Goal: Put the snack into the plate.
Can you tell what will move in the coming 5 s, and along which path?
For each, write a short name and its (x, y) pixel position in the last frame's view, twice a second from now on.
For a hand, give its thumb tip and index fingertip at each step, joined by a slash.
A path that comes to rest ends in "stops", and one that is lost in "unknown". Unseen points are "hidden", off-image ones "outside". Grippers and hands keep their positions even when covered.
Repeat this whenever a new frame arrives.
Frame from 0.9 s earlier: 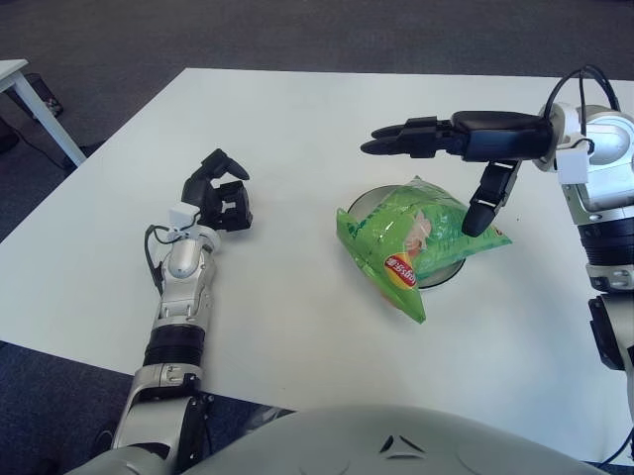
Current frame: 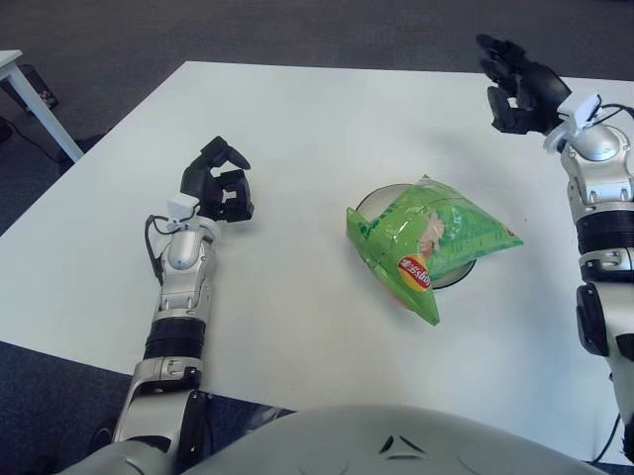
green chip bag: (423, 241) (421, 241) (420, 241) (418, 241) (419, 240) (408, 234) (389, 226) (373, 223) (369, 223) (366, 222) (363, 222)
white plate with dark rim: (415, 237) (414, 237) (412, 237) (411, 237) (412, 236) (413, 236) (410, 235) (396, 233) (392, 232) (388, 232) (385, 232)
left robot hand: (242, 173)/(250, 167) (236, 174)/(244, 167) (230, 174)/(238, 167) (225, 174)/(232, 167) (222, 172)/(229, 164) (222, 171)/(228, 162) (220, 169)/(225, 160) (209, 162)/(214, 153) (213, 157)/(218, 149) (222, 154)/(227, 147) (231, 151)/(237, 144)
right robot hand: (491, 89)/(477, 38) (494, 100)/(486, 58) (496, 111)/(495, 79) (498, 123)/(504, 99) (486, 142)/(500, 122) (471, 154)/(490, 134) (453, 160)/(475, 139) (439, 165)/(454, 141) (433, 173)/(446, 144) (428, 174)/(439, 145) (423, 176)/(433, 146)

